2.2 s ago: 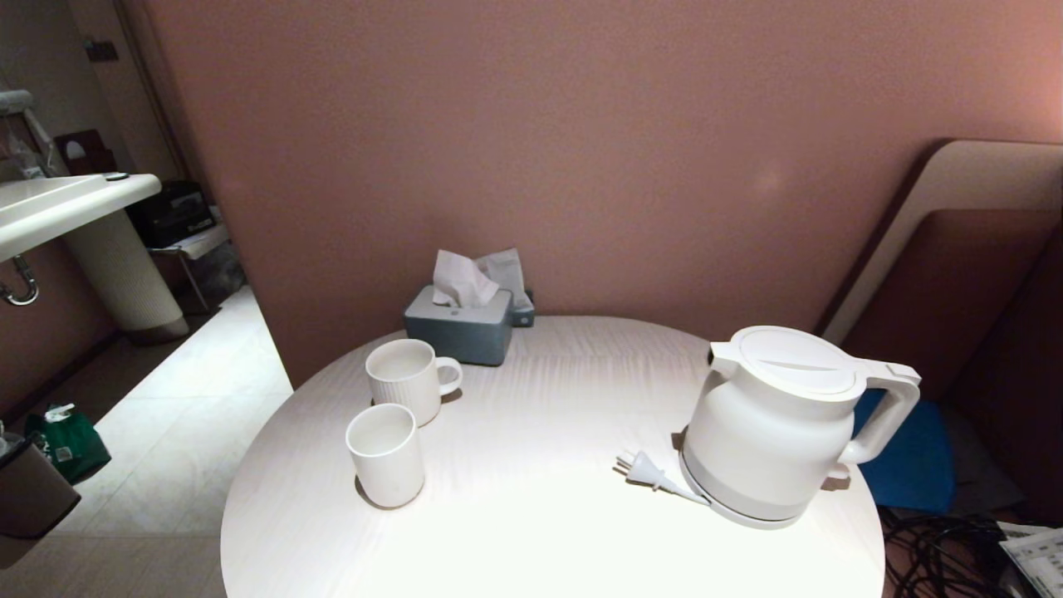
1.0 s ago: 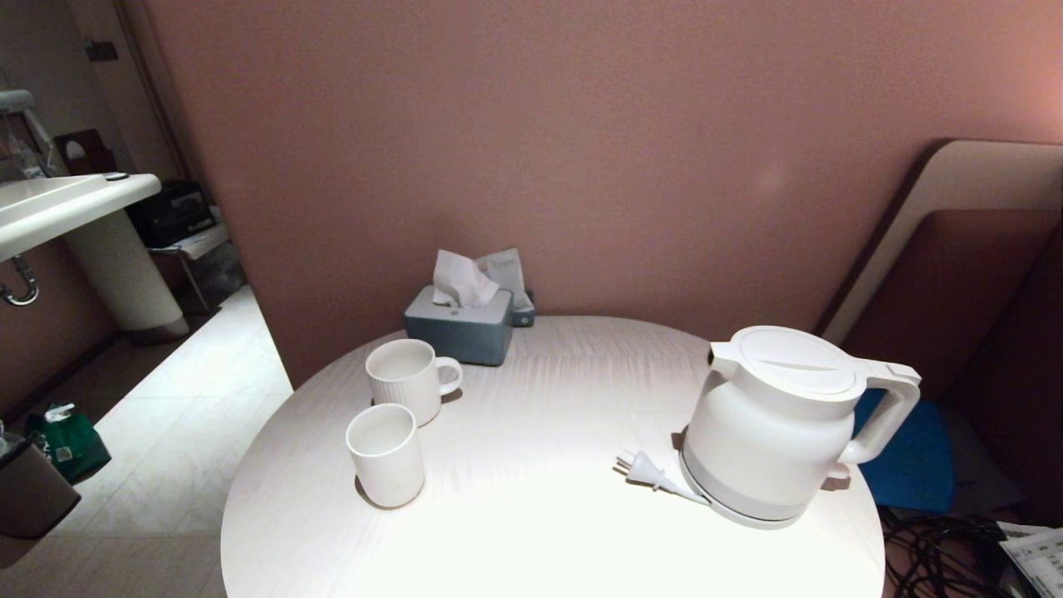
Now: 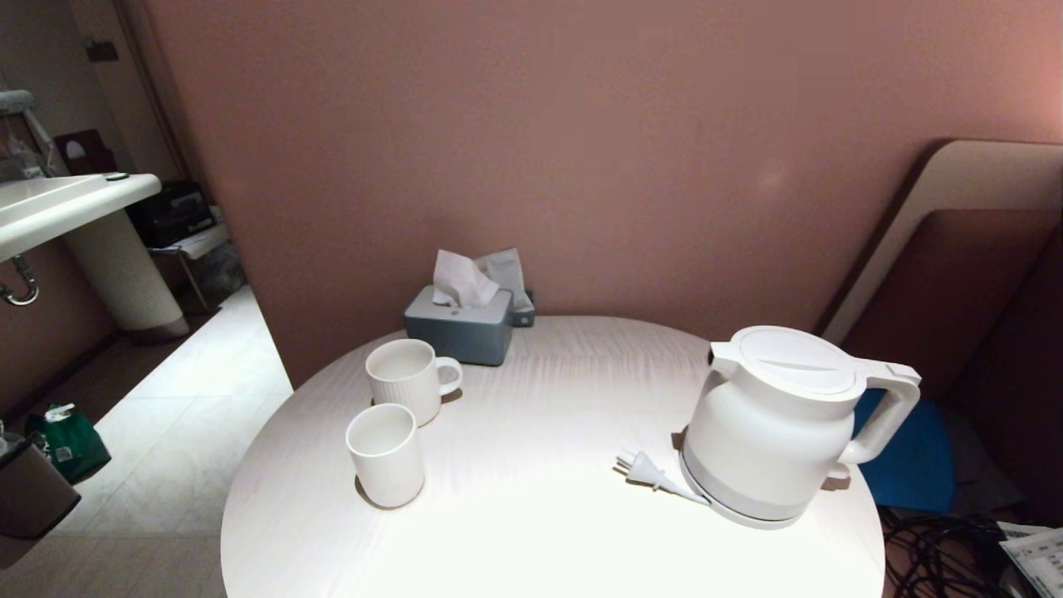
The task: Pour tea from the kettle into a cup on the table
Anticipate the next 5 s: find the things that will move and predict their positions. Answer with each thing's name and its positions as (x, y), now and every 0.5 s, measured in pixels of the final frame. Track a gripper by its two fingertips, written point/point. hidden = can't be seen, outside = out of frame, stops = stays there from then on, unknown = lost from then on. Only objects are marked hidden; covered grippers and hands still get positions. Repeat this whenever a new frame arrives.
robot's left gripper: outside outside outside outside outside (82, 437)/(88, 437) (225, 565)/(229, 565) (270, 532)/(273, 532) (317, 498)/(320, 499) (344, 485)/(346, 486) (334, 495)/(349, 498)

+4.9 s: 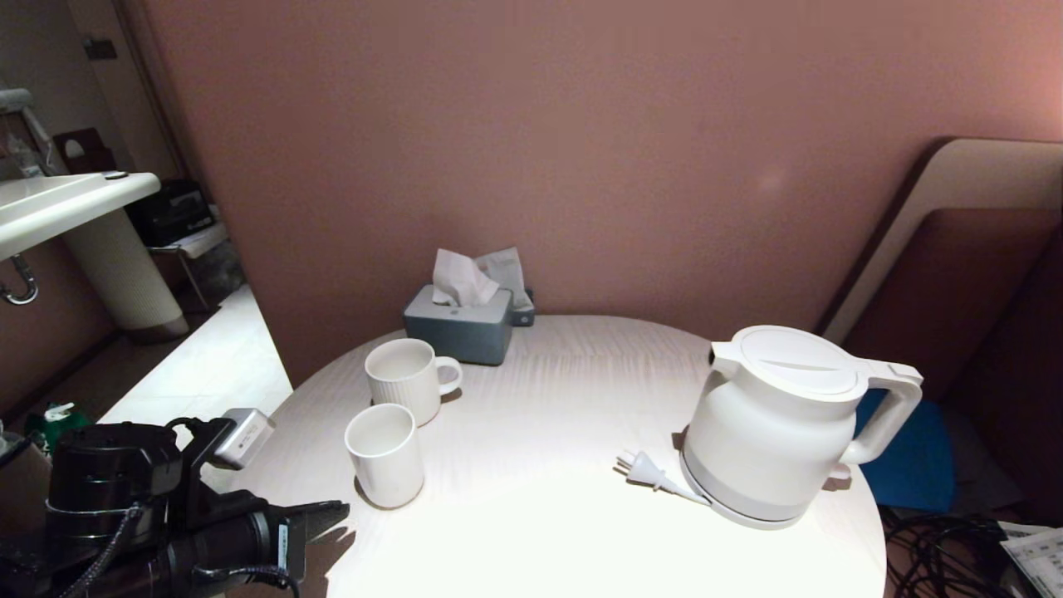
white handleless cup: (385, 453) (385, 453) (385, 453) (385, 453) (386, 453) (387, 452) (387, 451) (386, 447) (382, 444) (363, 439) (325, 413)
robot's left gripper: (338, 495)/(347, 496) (321, 491)/(365, 499) (337, 474)/(393, 485) (343, 462)/(403, 474) (358, 447)/(418, 462) (368, 444)/(428, 458) (371, 443)/(430, 456) (377, 443)/(423, 453) (379, 440)/(422, 450) (352, 435)/(398, 443) (317, 409)/(365, 419)

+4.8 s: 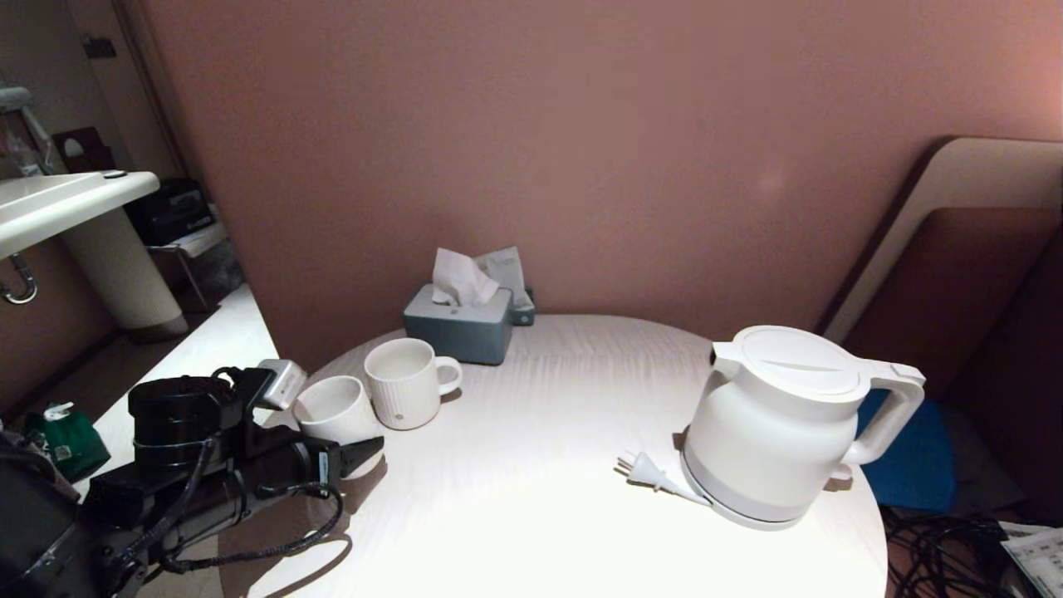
white handleless cup: (339, 425) (309, 393) (286, 360) (293, 331) (301, 306) (329, 300) (335, 307) (338, 309) (341, 310) stops
robot's left gripper: (331, 422)/(378, 430) (290, 389)/(339, 398) (271, 355)/(320, 366) (274, 309)/(324, 322) (288, 295)/(334, 318) (311, 285)/(356, 309) (318, 291)/(359, 319) (329, 288)/(367, 321) (326, 290)/(361, 328) (328, 288)/(357, 330) (332, 277)/(356, 323)

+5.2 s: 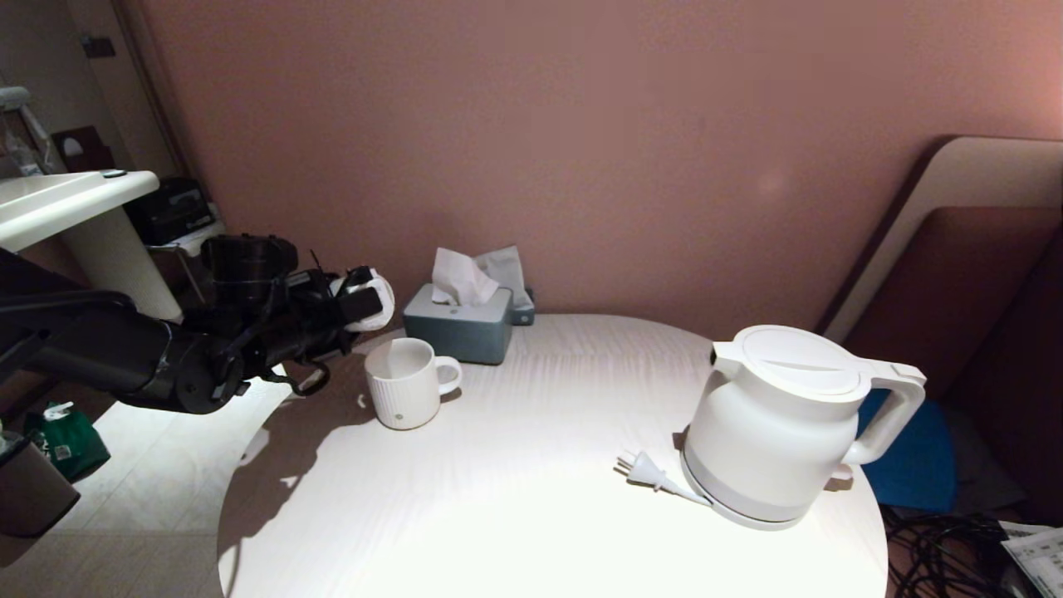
white handleless cup: (350, 306) (357, 311) (354, 321) (359, 312) (365, 304) (369, 291) (370, 289) (369, 298) (352, 312) (335, 326) (317, 341)
robot's left gripper: (336, 272)/(357, 320) (342, 276)/(355, 325) (341, 278)/(349, 327) (344, 275)/(348, 324) (351, 259)/(352, 308) (359, 246)/(356, 294) (361, 242)/(358, 288) (351, 252)/(361, 300) (320, 279)/(358, 319) (312, 303)/(363, 316) (307, 343)/(357, 345)

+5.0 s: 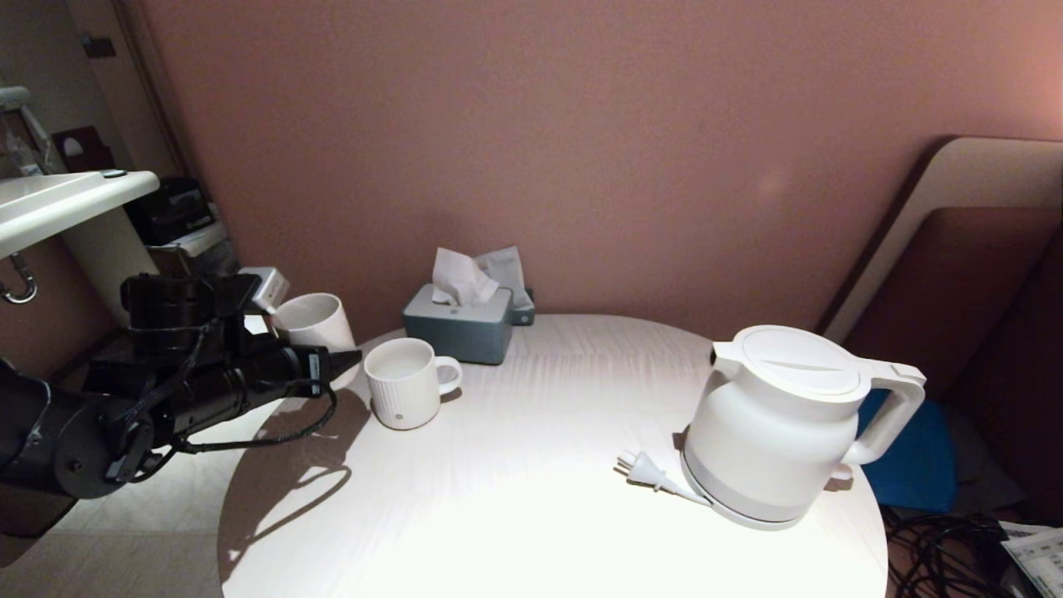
white handleless cup: (317, 341) (303, 395) (314, 426) (338, 444) (361, 462) stops
robot's left gripper: (307, 343)/(357, 345) (285, 407)/(339, 411) (329, 430)/(381, 439) (352, 445)/(404, 454) (355, 471)/(406, 480) (358, 464)/(409, 474) stops

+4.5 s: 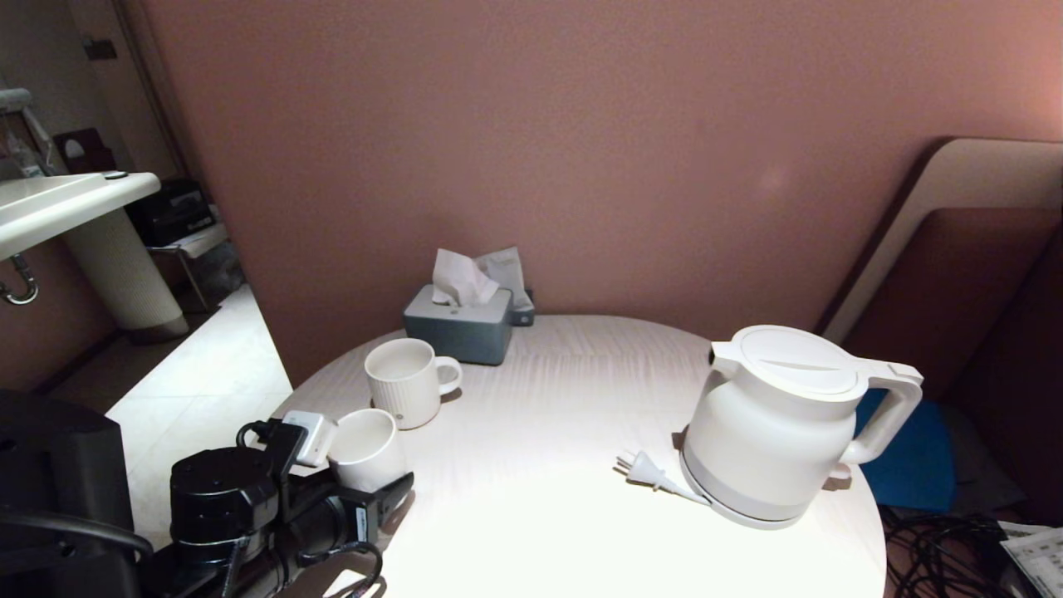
robot's left gripper: (356, 456)/(407, 467) (356, 456)/(408, 467) (357, 459)/(408, 470) (357, 460)/(409, 470) (351, 459)/(415, 472) (324, 462)/(397, 476) (282, 444)/(364, 453) (248, 388)/(339, 395) (143, 349)/(263, 362) outside/(126, 435) outside/(12, 464)

